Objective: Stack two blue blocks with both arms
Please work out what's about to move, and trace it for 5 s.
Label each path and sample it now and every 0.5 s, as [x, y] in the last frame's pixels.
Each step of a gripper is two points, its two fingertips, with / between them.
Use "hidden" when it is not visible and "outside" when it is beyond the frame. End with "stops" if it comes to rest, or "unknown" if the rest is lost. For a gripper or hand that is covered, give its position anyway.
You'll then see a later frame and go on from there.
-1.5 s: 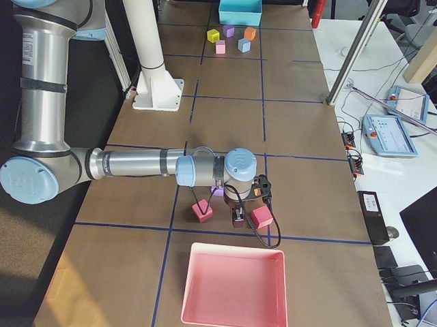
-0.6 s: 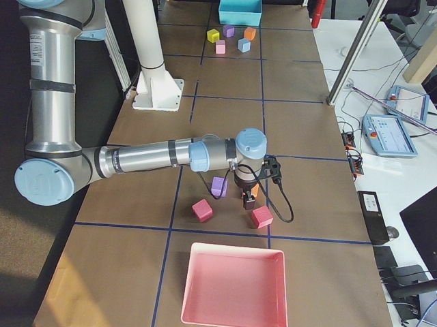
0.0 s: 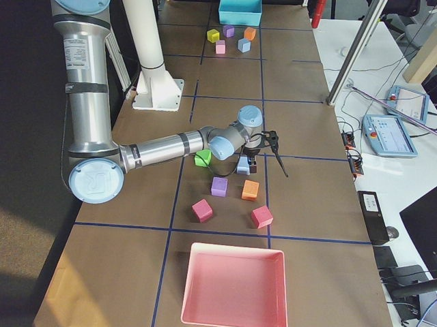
light blue block: [244, 166] [244, 166] [244, 166] [244, 165] [245, 161] [247, 130] [249, 98] [246, 94] [243, 95] stops
robot's right gripper: [251, 155]/[253, 173] [252, 151]/[254, 167] [250, 154]/[252, 170] [246, 157]/[248, 173] [244, 158]/[245, 171] [250, 134]/[252, 142] [250, 95]/[250, 102] [244, 90]/[244, 96] [241, 92]/[241, 98] [249, 82]/[249, 93] [272, 104]/[276, 118]

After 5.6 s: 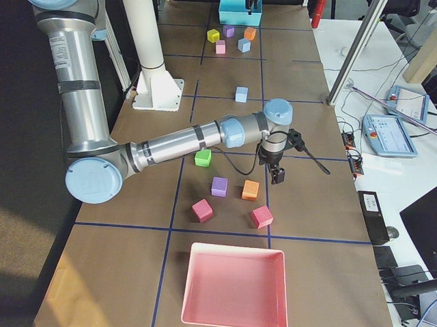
light blue block: [244, 45] [244, 45] [244, 45] [244, 45] [244, 45] [245, 45] [244, 47] [241, 53] [239, 59] [241, 72] [244, 82]
robot's left gripper: [255, 11]/[250, 16] [251, 34]/[244, 39] [249, 39]/[240, 44] [249, 39]/[239, 44] [249, 41]/[240, 45] [249, 43]/[241, 47] [248, 45]/[243, 48] [251, 44]/[249, 47] [240, 56]/[239, 61] [242, 72]/[242, 78] [244, 81]/[243, 87]
robot's right gripper: [262, 166]/[273, 184] [226, 212]/[237, 234] [213, 219]/[221, 243] [212, 219]/[220, 244] stops

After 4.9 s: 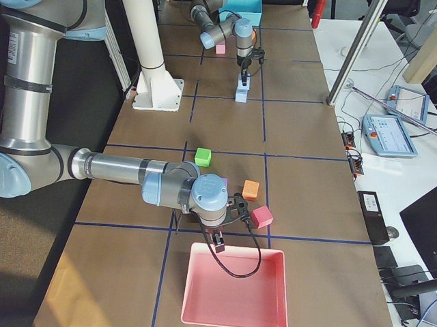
robot's left gripper: [244, 80]/[244, 86] [242, 83]/[241, 89] [242, 84]/[241, 90] [242, 81]/[241, 91] [247, 63]/[245, 72] [249, 24]/[244, 31] outside/[246, 3] outside outside stops

